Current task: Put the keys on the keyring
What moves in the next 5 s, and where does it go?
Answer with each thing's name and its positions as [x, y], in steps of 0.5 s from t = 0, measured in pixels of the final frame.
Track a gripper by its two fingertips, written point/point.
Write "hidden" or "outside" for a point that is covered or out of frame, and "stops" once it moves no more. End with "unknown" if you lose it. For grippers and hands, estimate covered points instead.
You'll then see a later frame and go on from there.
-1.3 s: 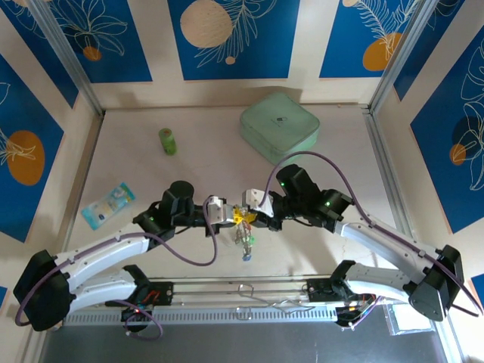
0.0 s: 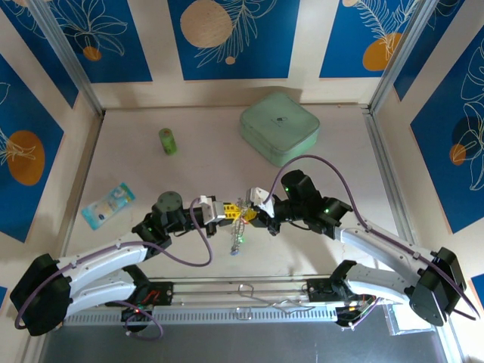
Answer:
metal keyring disc with tagged keys: [239, 225] [243, 226] [244, 226] [248, 222] [225, 217] [224, 221] [230, 226] stops
robot's left gripper: [240, 212]/[241, 212] [241, 212]/[241, 212] [241, 212]/[241, 213] [238, 206]/[240, 216] [184, 173]/[201, 183] [144, 171]/[165, 173] [149, 174]/[169, 176] [143, 175]/[164, 174] [135, 177]/[161, 176] [133, 179]/[157, 177] [137, 178]/[163, 177]
robot's right gripper: [245, 218]/[245, 217] [246, 215]/[246, 215] [251, 209]/[251, 209] [251, 208]/[251, 208] [231, 201]/[231, 200] [209, 201]/[209, 201] [255, 218]/[255, 218] [274, 226]/[274, 218] [307, 179]/[319, 175] [309, 175]/[320, 173] [311, 168]/[322, 167]

